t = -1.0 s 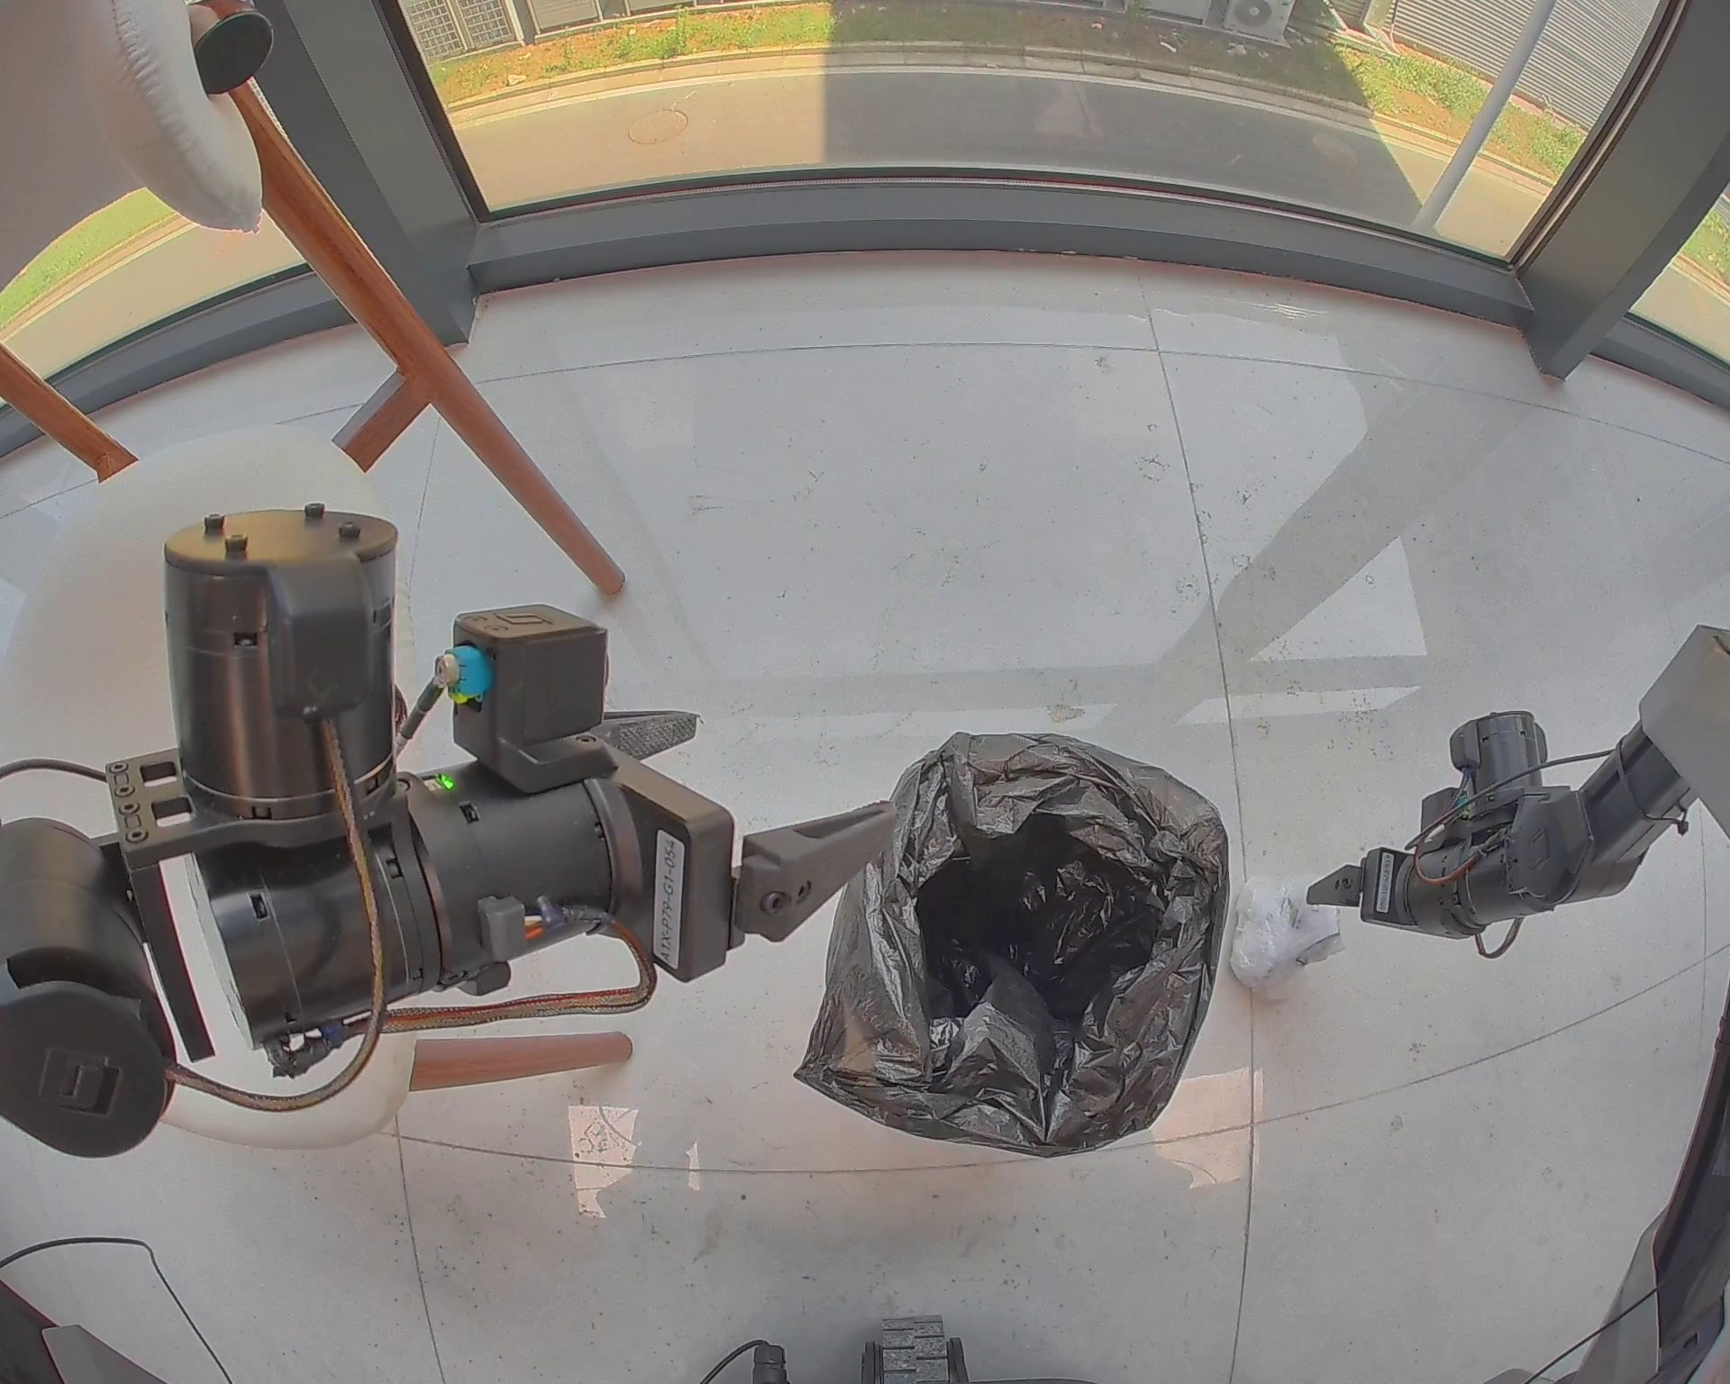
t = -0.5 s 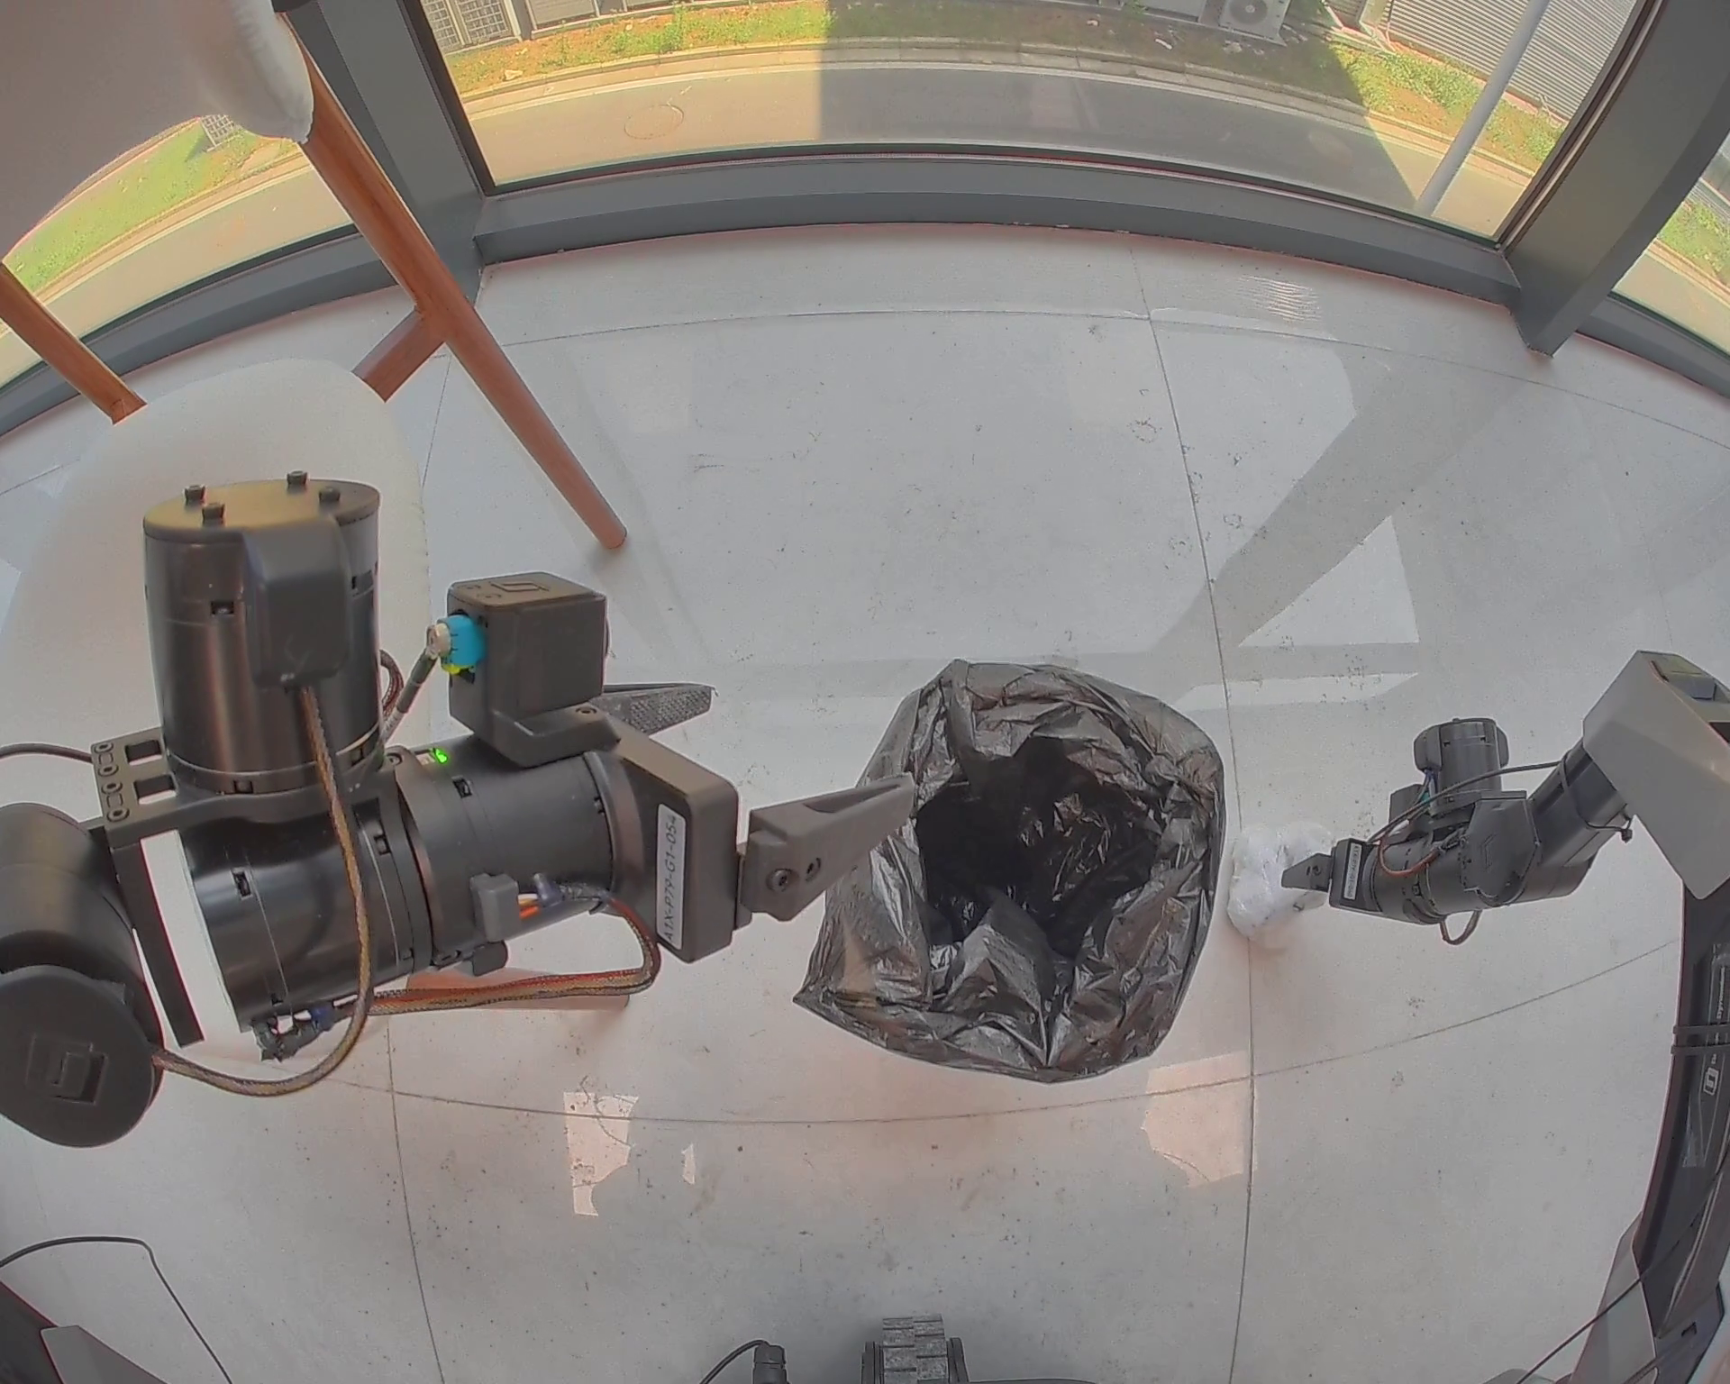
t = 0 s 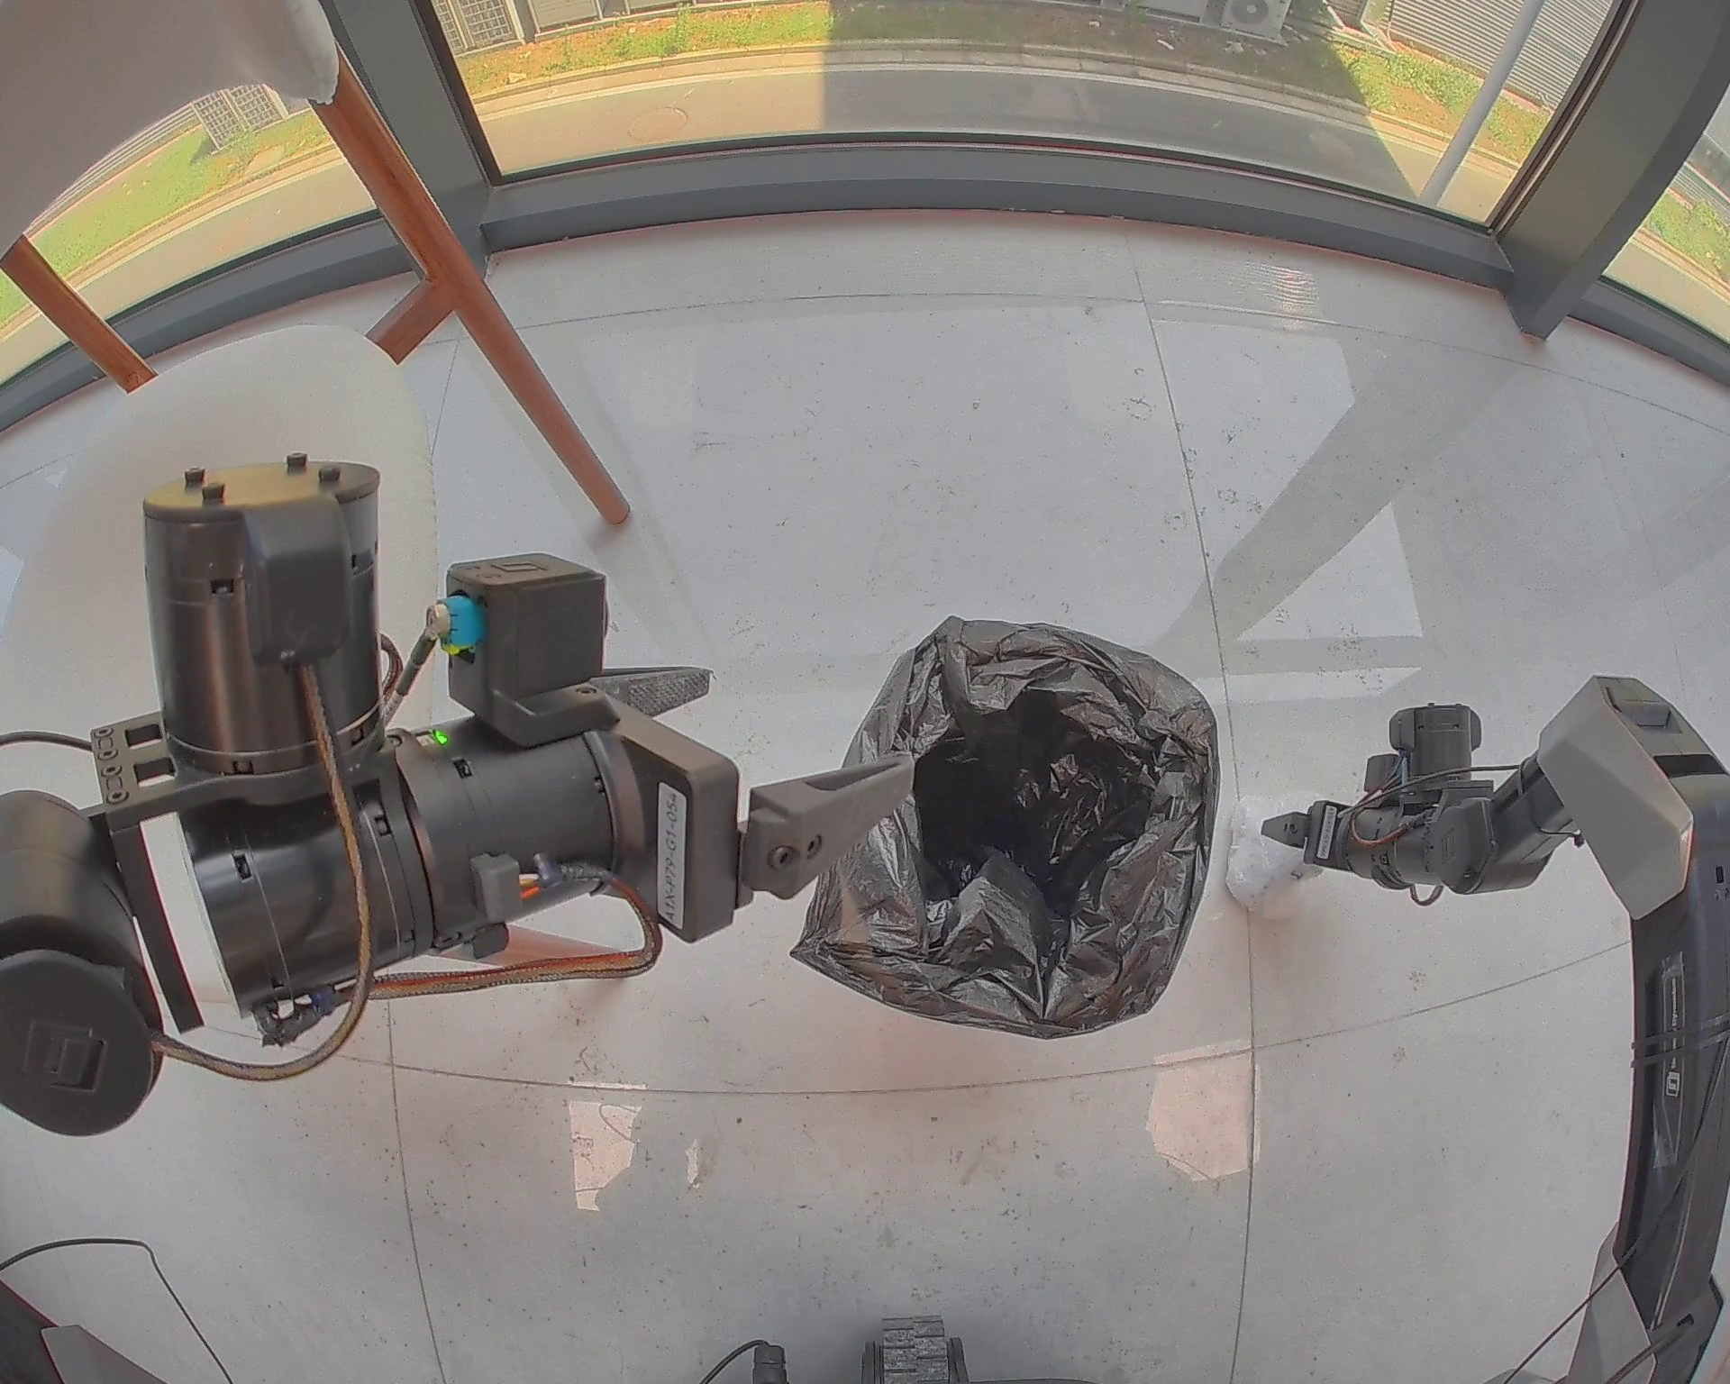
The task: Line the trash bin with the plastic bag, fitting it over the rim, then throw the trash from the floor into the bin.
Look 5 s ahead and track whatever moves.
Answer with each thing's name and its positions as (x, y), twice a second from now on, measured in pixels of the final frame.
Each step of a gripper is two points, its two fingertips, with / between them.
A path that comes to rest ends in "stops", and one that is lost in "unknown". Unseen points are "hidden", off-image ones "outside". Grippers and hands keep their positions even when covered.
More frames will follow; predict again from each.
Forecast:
crumpled white plastic trash: (1273, 857) (1307, 837) (1341, 816) (1442, 699) (1380, 626) (1259, 669) (1134, 739) (1009, 808) (984, 822) stops
robot's left gripper: (699, 685)/(895, 764) (697, 697)/(891, 779) (698, 672)/(894, 750) (686, 678)/(883, 758) (676, 678)/(873, 759) (672, 671)/(869, 750) (656, 676)/(849, 753) (443, 627)/(611, 666) (119, 825)/(246, 841) (35, 1047)/(138, 1050) (117, 1171)/(249, 1250)
robot's right gripper: (1270, 835)/(1350, 854) (1284, 852)/(1295, 854) (1348, 808)/(1359, 811) (1456, 692)/(1466, 696) (1383, 604)/(1393, 609) (1170, 656)/(1183, 657) (1088, 729)/(1188, 723) (1437, 788)/(1514, 789) (1610, 1011)/(1683, 965) (1631, 1148)/(1717, 1092) (1637, 1150)/(1727, 1094)

